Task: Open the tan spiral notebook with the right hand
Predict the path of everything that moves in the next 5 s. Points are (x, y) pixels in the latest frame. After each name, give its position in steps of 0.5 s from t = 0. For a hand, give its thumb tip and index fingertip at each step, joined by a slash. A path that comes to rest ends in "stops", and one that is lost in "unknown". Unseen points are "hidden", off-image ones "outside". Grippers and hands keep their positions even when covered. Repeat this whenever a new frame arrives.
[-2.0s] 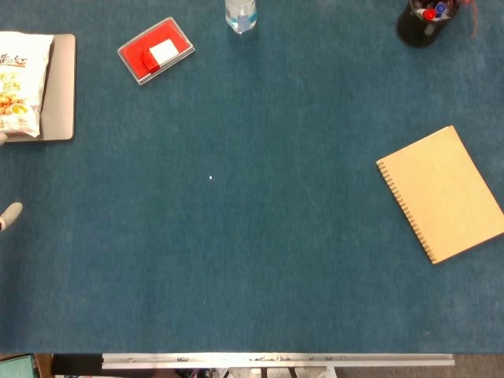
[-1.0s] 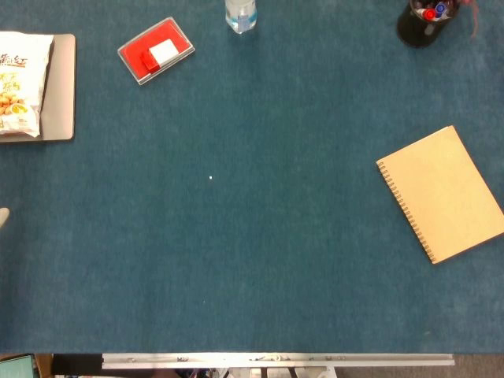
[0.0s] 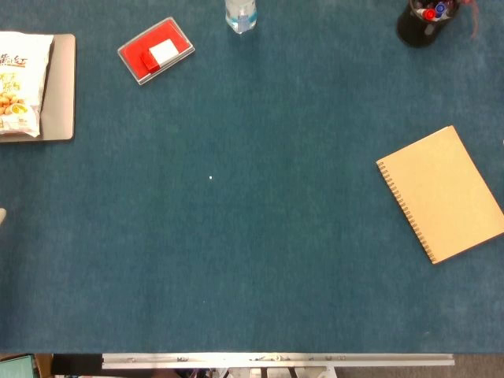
tan spiral notebook: (443, 195) (443, 195) (443, 195) (443, 195) (443, 195) (443, 195) (443, 195) (435, 197) (425, 197) stops
right robot hand: (502, 189)/(502, 142) (502, 197)/(488, 156) (502, 201)/(488, 161) (502, 200)/(491, 161) (502, 200)/(489, 161) (502, 205)/(476, 169) (497, 214)/(464, 182) (481, 224)/(447, 195) (462, 232)/(426, 207) (468, 230)/(431, 206) (486, 215)/(450, 190)

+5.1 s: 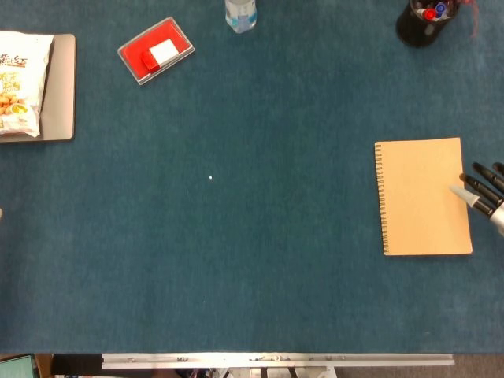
tan spiral notebook: (423, 197) (423, 197) (423, 197) (423, 197) (423, 197) (423, 197) (419, 195) (412, 190) stops
right robot hand: (488, 213)/(453, 188) (481, 214)/(446, 192) (475, 212)/(439, 194) (473, 211)/(438, 193) (465, 213)/(429, 196) (461, 215)/(425, 198) (456, 214)/(421, 193) (446, 211)/(416, 188) (444, 210)/(413, 184) stops

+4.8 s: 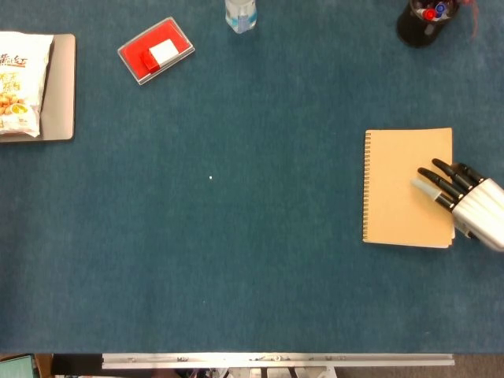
tan spiral notebook: (409, 188) (409, 188) (409, 189) (417, 194) (436, 198) (445, 203) (437, 206) (424, 207) (392, 209) stops
right robot hand: (443, 208)/(413, 181) (442, 208)/(412, 181) (441, 209)/(435, 201) (451, 212)/(445, 203) (462, 215)/(457, 208) (455, 221)/(443, 215) (421, 224)/(407, 217) (384, 223)/(369, 211) (369, 227)/(344, 186) (369, 219)/(348, 175) (359, 214)/(344, 167)

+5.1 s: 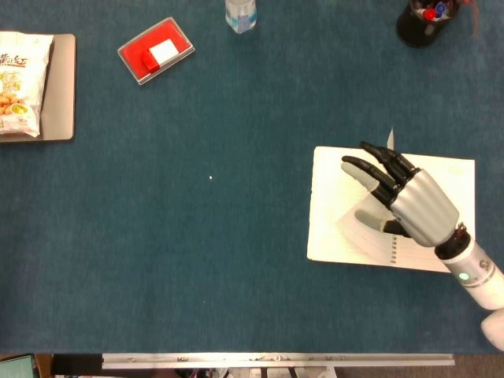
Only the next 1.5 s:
right robot hand: (357, 213)/(343, 165) (395, 213)/(403, 169) (460, 201)/(464, 142) outside

